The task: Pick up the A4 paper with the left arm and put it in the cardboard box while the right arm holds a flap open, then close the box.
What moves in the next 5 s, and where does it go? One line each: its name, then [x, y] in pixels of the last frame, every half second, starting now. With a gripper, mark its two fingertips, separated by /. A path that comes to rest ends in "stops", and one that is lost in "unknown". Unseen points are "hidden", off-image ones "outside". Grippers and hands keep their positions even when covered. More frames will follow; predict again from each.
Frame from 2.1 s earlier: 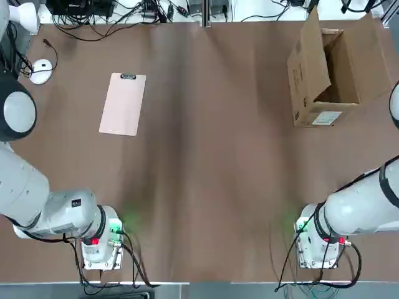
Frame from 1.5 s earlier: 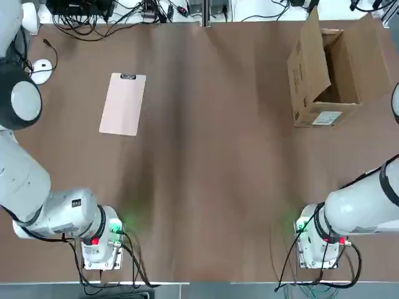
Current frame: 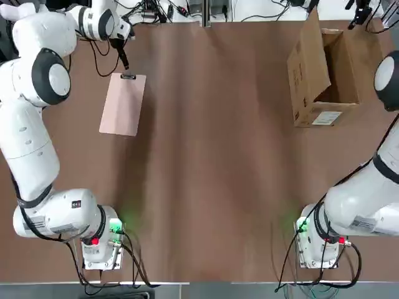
brown cardboard box: [330, 76] [330, 76] [330, 76] [330, 76] [330, 76] [330, 77] [330, 78] [325, 77] [319, 75] [310, 73] [294, 73]
left gripper: [127, 69]/[125, 64] [130, 74]/[128, 70] [131, 79]/[130, 75] [127, 81]/[129, 77] [125, 82]/[129, 77] [125, 83]/[128, 78] [124, 83]/[127, 78] [125, 84]/[128, 79] [126, 84]/[128, 80] [127, 83]/[129, 80] [127, 81]/[129, 77]
right gripper: [347, 9]/[350, 29] [347, 18]/[349, 37] [345, 26]/[347, 45] [340, 29]/[342, 47] [338, 29]/[341, 45] [338, 33]/[339, 43] [337, 37]/[337, 41] [332, 36]/[332, 39] [327, 33]/[326, 36] [319, 30]/[318, 33] [302, 30]/[301, 33]

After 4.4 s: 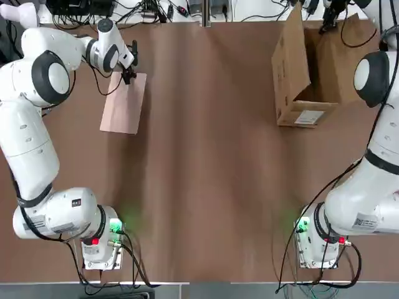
pink clipboard with A4 paper: [123, 103] [126, 100] [128, 99] [124, 93] [117, 75] [112, 54] [108, 41] [105, 30] [108, 23] [125, 16] [147, 12]
brown cardboard box: [314, 73] [297, 73] [278, 74] [257, 75] [241, 77] [231, 81] [226, 85] [222, 87] [219, 90] stops
left gripper: [127, 84]/[129, 80] [127, 81]/[129, 77] [127, 80]/[129, 76] [124, 76]/[126, 72] [116, 58]/[118, 55] [108, 36]/[110, 33] [103, 22]/[104, 19] [99, 11]/[101, 8] [99, 4]/[101, 1] outside outside
right gripper: [322, 31]/[321, 34] [306, 29]/[305, 33] [286, 30]/[286, 33] [268, 33]/[268, 36] [255, 36]/[255, 39] [248, 39]/[248, 42] [242, 44]/[242, 47] [238, 47]/[238, 50] [235, 49]/[235, 52] [232, 40]/[235, 50] [234, 11]/[241, 34]

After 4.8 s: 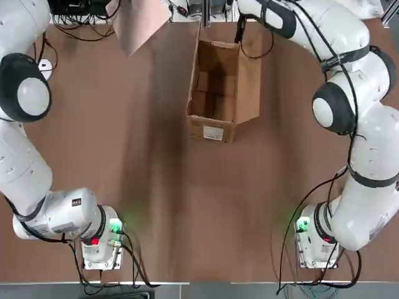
pink clipboard with A4 paper: [137, 12] [161, 12] [186, 12] [199, 20] [201, 31] [204, 42] [210, 49] [216, 53] [220, 55] [218, 55] [222, 57]
left gripper: outside outside outside [183, 2]/[185, 1] [189, 7]/[191, 4] [195, 11]/[198, 8] [204, 17]/[207, 15] [210, 20]/[213, 17] [213, 23]/[216, 21] [213, 22]/[216, 20] [218, 24]/[220, 22]
right gripper: [226, 17]/[237, 43] [244, 1]/[248, 21] [275, 2]/[310, 14] [286, 3]/[310, 14] [289, 4]/[310, 14] stops

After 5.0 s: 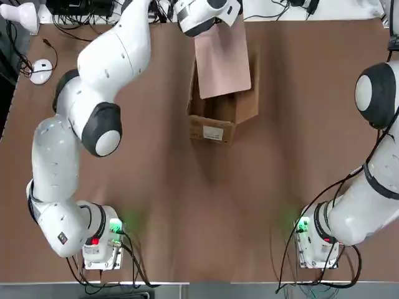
pink clipboard with A4 paper: [222, 57] [222, 57] [220, 56] [216, 54] [214, 57] [216, 65] [216, 69] [214, 70] [213, 72] [214, 76] [214, 78]
left gripper: [218, 24]/[220, 22] [218, 24]/[220, 22] [216, 24]/[219, 21] [213, 23]/[216, 20] [211, 25]/[214, 23] [214, 36]/[216, 33] [214, 40]/[217, 37] [213, 41]/[216, 39] [213, 43]/[216, 41] [215, 47]/[217, 45] [215, 50]/[218, 47]

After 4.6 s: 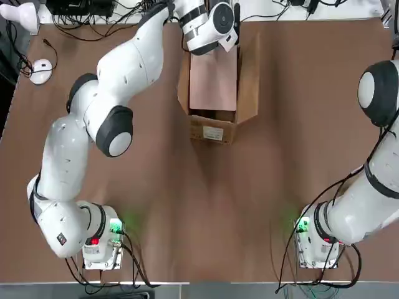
pink clipboard with A4 paper: [214, 77] [214, 79] [214, 81] [214, 83] [214, 85] [215, 89] [216, 91] [218, 92] stops
left gripper: [215, 48]/[218, 45] [215, 50]/[218, 48] [216, 52]/[218, 50] [216, 55]/[218, 52] [217, 57]/[219, 54] [218, 61]/[220, 58] [219, 64]/[222, 61] [220, 65]/[223, 63] [221, 67]/[224, 64] [220, 67]/[223, 64] [216, 65]/[221, 60]

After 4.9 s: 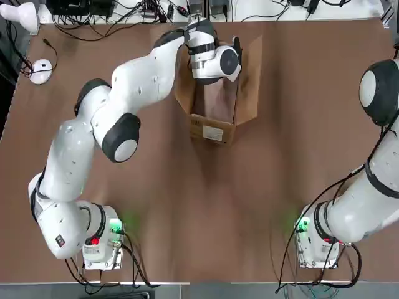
left gripper: [219, 68]/[223, 64] [203, 51]/[211, 47] [187, 35]/[198, 31] [171, 19]/[186, 15] [149, 17]/[164, 16] [156, 29]/[163, 28] [179, 41]/[182, 39] [193, 45]/[195, 44] [204, 50]/[206, 49] [208, 58]/[211, 56] [208, 60]/[211, 58]
right gripper: [291, 5]/[310, 14] [295, 5]/[314, 12] [298, 5]/[319, 10] [302, 5]/[323, 8] [294, 21]/[314, 25] [290, 42]/[305, 47] [283, 66]/[290, 70] [270, 74]/[273, 77] [257, 76]/[259, 79] [246, 72]/[247, 74] [235, 73]/[236, 75]

